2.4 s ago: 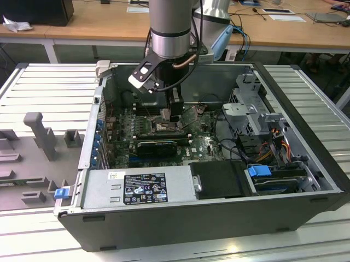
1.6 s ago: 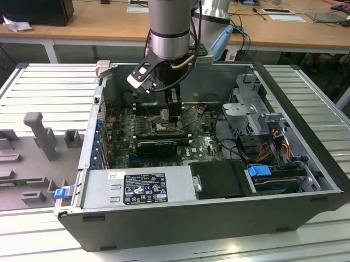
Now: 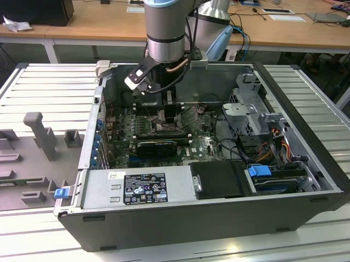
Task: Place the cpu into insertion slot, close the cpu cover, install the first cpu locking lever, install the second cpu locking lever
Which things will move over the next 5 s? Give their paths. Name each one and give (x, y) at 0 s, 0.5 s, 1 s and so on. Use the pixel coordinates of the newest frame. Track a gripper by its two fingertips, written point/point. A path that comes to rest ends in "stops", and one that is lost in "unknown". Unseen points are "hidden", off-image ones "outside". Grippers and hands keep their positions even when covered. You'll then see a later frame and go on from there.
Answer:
square silver CPU: (167, 116) (166, 117) (166, 117) (166, 118) (166, 119) (166, 120) (165, 122) stops
gripper: (170, 123)/(169, 112) (169, 124)/(168, 113) (169, 125)/(168, 114) (169, 126)/(168, 115) (168, 126)/(167, 115) (167, 128)/(167, 117) stops

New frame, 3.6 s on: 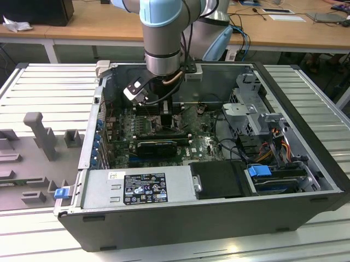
gripper: (167, 130)/(166, 119) (167, 131)/(166, 120) (167, 131)/(166, 119) (167, 129)/(166, 117) (167, 127)/(166, 117) (167, 123)/(167, 121) (167, 121)/(167, 121) (167, 120)/(167, 120) (168, 119)/(168, 119) stops

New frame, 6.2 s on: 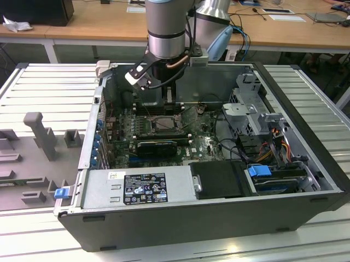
gripper: (170, 115)/(169, 115) (170, 114)/(170, 114) (170, 114)/(170, 114) (170, 113)/(170, 113) (170, 110)/(170, 110) (170, 107)/(170, 107) (174, 105)/(174, 105) (179, 106)/(179, 106) (182, 106)/(182, 106) (187, 107)/(187, 107) (194, 109)/(194, 108)

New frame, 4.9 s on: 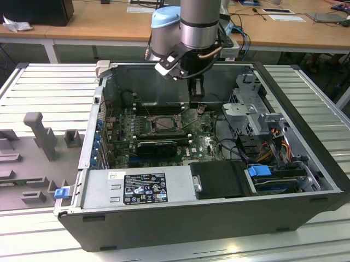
gripper: (193, 108)/(193, 108) (196, 109)/(196, 109) (198, 109)/(198, 109) (201, 109)/(201, 109) (202, 109)/(202, 109) (203, 110)/(203, 110) (205, 111)/(205, 111) (206, 113)/(206, 113) (207, 115)/(207, 115) (205, 116)/(205, 115) (203, 115)/(203, 115)

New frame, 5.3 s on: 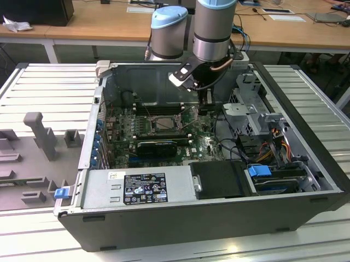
metal CPU cover frame: (188, 117) (186, 117) (185, 116) (183, 116) (181, 115) (179, 115) (175, 116) (165, 123) stops
gripper: (202, 116)/(202, 115) (198, 116)/(198, 115) (195, 116)/(195, 115) (194, 116)/(194, 115) (193, 116)/(193, 115) (189, 116)/(189, 116) (183, 116)/(183, 116) (182, 116)/(182, 116) stops

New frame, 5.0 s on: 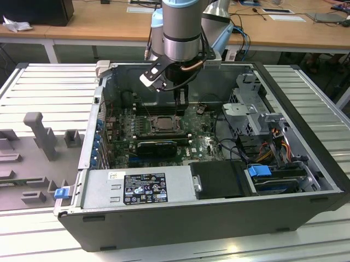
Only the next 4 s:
gripper: (180, 116)/(180, 116) (178, 116)/(178, 116) (176, 117)/(176, 117) (170, 119)/(170, 119) (167, 119)/(167, 119) (166, 119)/(166, 118) (166, 116)/(166, 116) stops

